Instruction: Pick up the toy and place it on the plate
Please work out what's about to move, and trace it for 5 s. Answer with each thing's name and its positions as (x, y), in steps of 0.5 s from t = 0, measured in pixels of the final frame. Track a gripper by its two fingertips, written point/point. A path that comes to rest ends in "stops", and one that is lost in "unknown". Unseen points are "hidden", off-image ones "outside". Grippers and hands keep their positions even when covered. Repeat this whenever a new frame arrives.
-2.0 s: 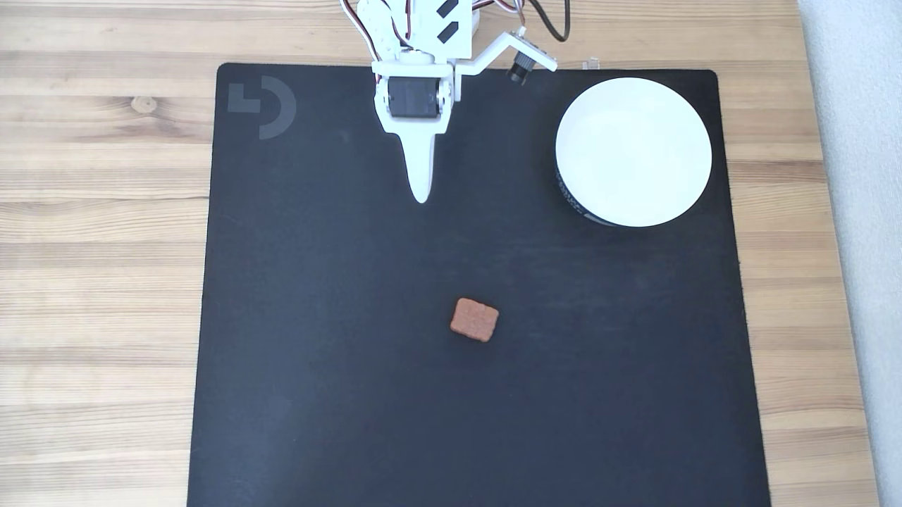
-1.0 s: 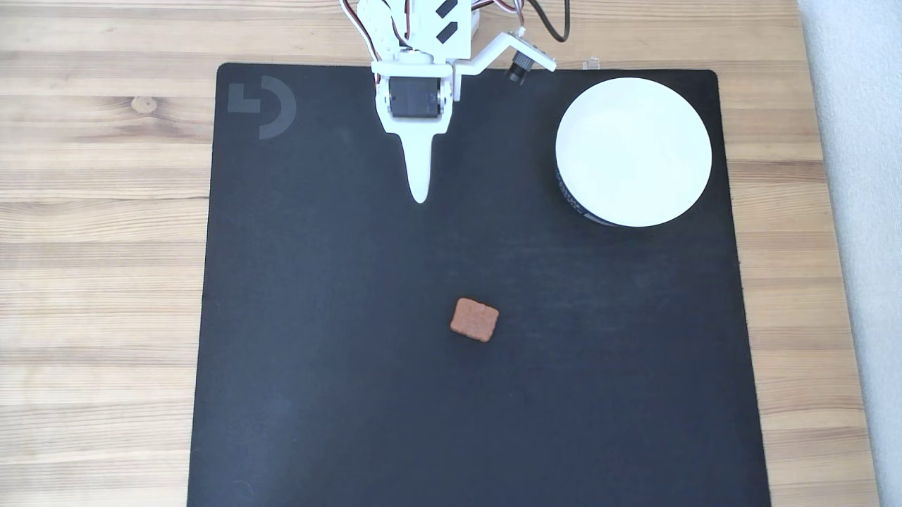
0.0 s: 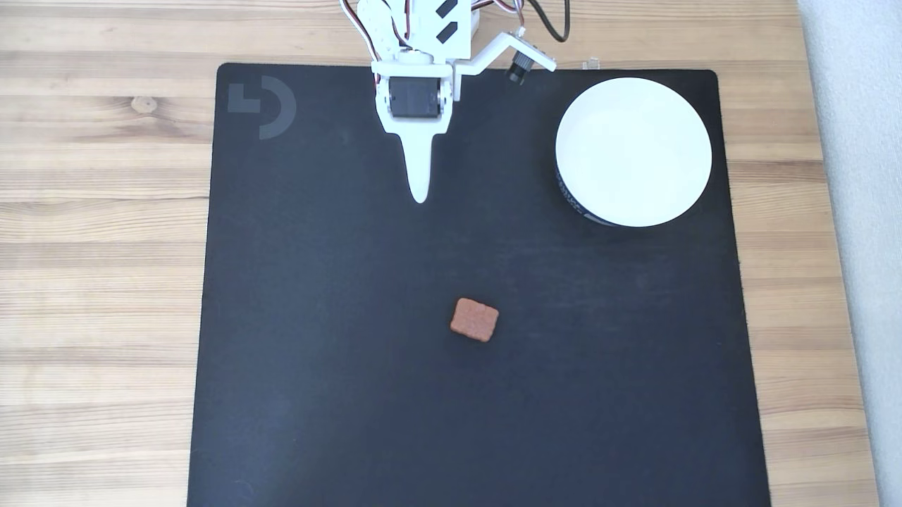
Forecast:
gripper: (421, 201)/(421, 201) (421, 201)/(421, 201) (420, 201)/(420, 201) (420, 201)/(420, 201) (420, 201)/(420, 201) (421, 187)/(421, 188) (434, 208)/(434, 209) (452, 251)/(452, 251) (483, 301)/(483, 302) (482, 315)/(482, 316) (482, 316)/(482, 316)

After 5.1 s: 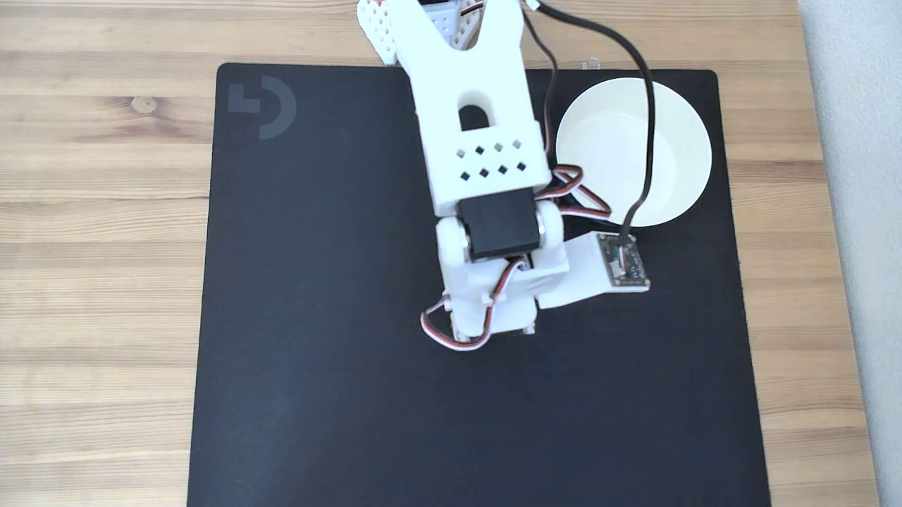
brown biscuit-shaped toy: hidden hidden hidden hidden (475, 320) hidden hidden hidden (570, 301) (654, 195) (661, 124)
gripper: (481, 314)/(482, 319) (479, 296)/(476, 358) (473, 297)/(451, 356) (488, 295)/(457, 349) (494, 291)/(467, 343) (489, 284)/(464, 332) (482, 291)/(476, 302) (484, 295)/(478, 305) (589, 298)/(584, 312) (695, 174)/(695, 184) (657, 121)/(658, 130)

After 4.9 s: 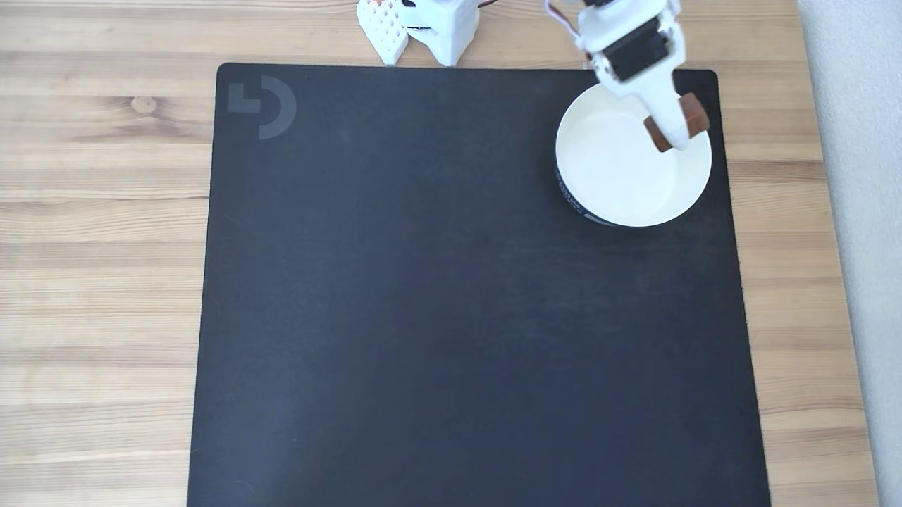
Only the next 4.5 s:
brown biscuit-shaped toy: (676, 123) (615, 128) (615, 141) (610, 190) stops
gripper: (676, 124)/(677, 133) (625, 121)/(625, 130) (628, 119)/(624, 151) (610, 163)/(610, 165) (446, 225)/(446, 225) (419, 211)/(419, 211) (421, 201)/(421, 201) stops

